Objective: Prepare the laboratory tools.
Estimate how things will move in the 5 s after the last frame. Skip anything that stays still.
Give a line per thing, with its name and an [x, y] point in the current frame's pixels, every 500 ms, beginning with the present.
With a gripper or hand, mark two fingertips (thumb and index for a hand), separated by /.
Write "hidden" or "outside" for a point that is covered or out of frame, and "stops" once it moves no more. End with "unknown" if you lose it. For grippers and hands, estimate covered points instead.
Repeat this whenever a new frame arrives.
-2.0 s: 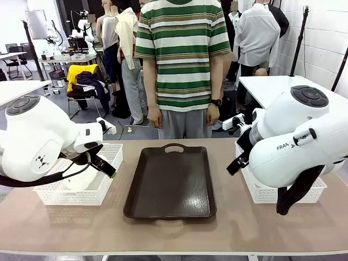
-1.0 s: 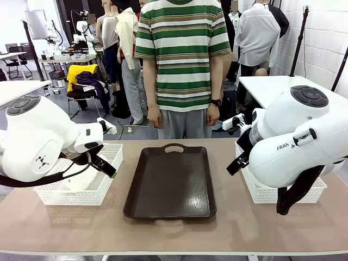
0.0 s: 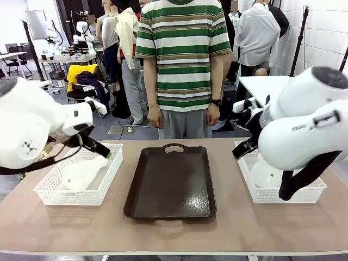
hand on the left: [162, 125]/[159, 128] [161, 125]/[159, 128] [161, 125]/[159, 128] [161, 125]/[159, 128] [160, 125]/[158, 129] [157, 126]/[155, 130] [143, 127]/[142, 131] [134, 129]/[133, 132] [134, 130]/[132, 133] [142, 128]/[141, 132] [155, 126]/[153, 129]
hand on the right: [208, 121]/[210, 125] [208, 121]/[210, 125] [208, 121]/[209, 125] [208, 121]/[209, 125] [210, 120]/[212, 125] [223, 119]/[228, 123] [227, 113]/[237, 118] [226, 110]/[238, 116] [224, 109]/[237, 114] [227, 110]/[239, 115] [230, 109]/[243, 114]
robot's left gripper: [108, 155]/[89, 145] [83, 128]/[64, 123] [50, 130]/[33, 127] [47, 126]/[30, 125] stops
robot's right gripper: [256, 146]/[235, 156] [278, 126]/[255, 131] [300, 117]/[278, 120] [301, 120]/[279, 121] [302, 120]/[279, 121] [302, 120]/[280, 121] [302, 120]/[280, 121] [302, 120]/[280, 121] [302, 120]/[280, 121] [302, 120]/[280, 121] [303, 123]/[279, 121]

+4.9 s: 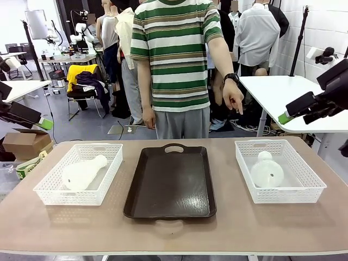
hand on the right: [230, 109]/[242, 114] [232, 108]/[245, 114] [227, 111]/[237, 115] [222, 114]/[229, 117] [217, 117]/[221, 119] [212, 119]/[215, 123] [209, 121]/[211, 125] stops
robot's right gripper: [303, 121]/[280, 121] [297, 123]/[271, 118] [293, 136]/[268, 130] [293, 148]/[269, 142] [293, 146]/[269, 140] [283, 153]/[259, 147] [283, 159]/[260, 154] [277, 161]/[254, 156] [274, 162]/[253, 158] [270, 164]/[257, 161] [271, 164]/[258, 161]

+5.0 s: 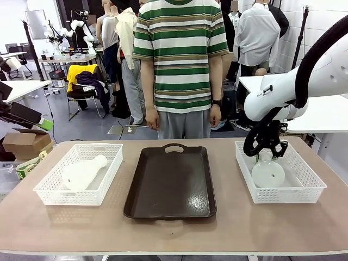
translucent white conical flask: [268, 171] [268, 171] [268, 171] [268, 171] [268, 171] [268, 171] [268, 171] [267, 168] [259, 152] [240, 146] [207, 156]
hand on the left: [159, 127]/[157, 130] [158, 127]/[156, 130] [156, 121]/[153, 127] [153, 116]/[150, 123] [151, 110]/[147, 120] [151, 112]/[148, 122] [152, 113]/[149, 124] [153, 113]/[150, 125] [155, 112]/[151, 123] [158, 103]/[152, 111] [162, 69]/[154, 60]
hand on the right: [211, 122]/[213, 127] [210, 122]/[212, 127] [208, 122]/[209, 126] [205, 121]/[207, 125] [202, 121]/[204, 125] [202, 121]/[205, 125] [203, 121]/[205, 126] [204, 122]/[207, 126] [208, 121]/[210, 125] [210, 120]/[212, 124] [208, 117]/[209, 121]
robot's right gripper: [271, 164]/[258, 161] [271, 164]/[258, 161] [271, 164]/[258, 161] [271, 164]/[258, 161] [271, 164]/[258, 161] [271, 164]/[258, 161] [271, 164]/[258, 161] [272, 162]/[258, 159] [272, 140]/[257, 137] [241, 130]/[225, 128] [203, 143]/[188, 144]

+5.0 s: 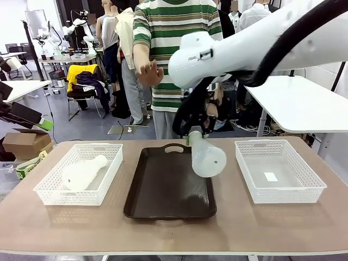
hand on the left: [162, 69]/[154, 60] [160, 61]/[154, 52] [155, 59]/[150, 52] [152, 57]/[147, 51] [157, 58]/[150, 52] [160, 58]/[151, 54] [164, 73]/[156, 76] [171, 86]/[170, 95] [174, 83]/[175, 91] [173, 82]/[175, 89] [168, 70]/[167, 70]
hand on the right: [208, 117]/[209, 121] [203, 120]/[206, 124] [198, 119]/[201, 123] [198, 119]/[201, 123] [206, 120]/[208, 125] [212, 122]/[214, 126] [215, 123]/[216, 127] [214, 122]/[216, 127] [214, 122]/[216, 126] [212, 121]/[214, 126] [205, 120]/[207, 124]

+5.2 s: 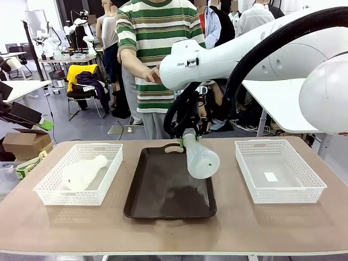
translucent white conical flask: [201, 158] [201, 158] [201, 158] [197, 155] [187, 151] [178, 148] [172, 146] [171, 148] [170, 149] [167, 149] [166, 151]
hand on the left: [164, 70]/[160, 64] [164, 67]/[158, 61] [166, 69]/[161, 64] [170, 74]/[168, 71] [167, 91]/[165, 91] [163, 109]/[161, 111] [161, 119]/[159, 124] stops
hand on the right: [200, 119]/[202, 123] [199, 119]/[201, 123] [205, 119]/[208, 123] [216, 120]/[217, 125] [216, 121]/[217, 125] stops
robot's right gripper: [196, 145]/[183, 146] [196, 145]/[183, 146] [196, 145]/[183, 146] [188, 140]/[175, 142] [162, 131]/[151, 134] [157, 131]/[150, 134] [154, 128]/[148, 131] [152, 129]/[147, 132] [152, 130]/[151, 134] [151, 127]/[152, 132] [154, 128]/[158, 134]

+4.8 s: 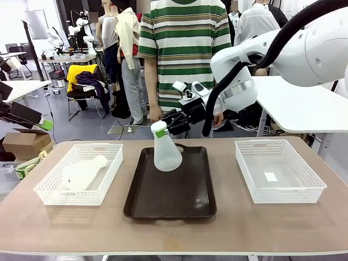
translucent white conical flask: [166, 150] [167, 153] [169, 154] [171, 156] [173, 159] stops
robot's right gripper: [153, 129]/[156, 134] [156, 131]/[160, 137] [161, 132]/[165, 139] [164, 134]/[168, 141] [165, 135]/[169, 142] [166, 134]/[172, 143] [167, 133]/[173, 141] [167, 133]/[173, 141] [167, 133]/[173, 141] [172, 131]/[178, 140] [204, 119]/[207, 130]

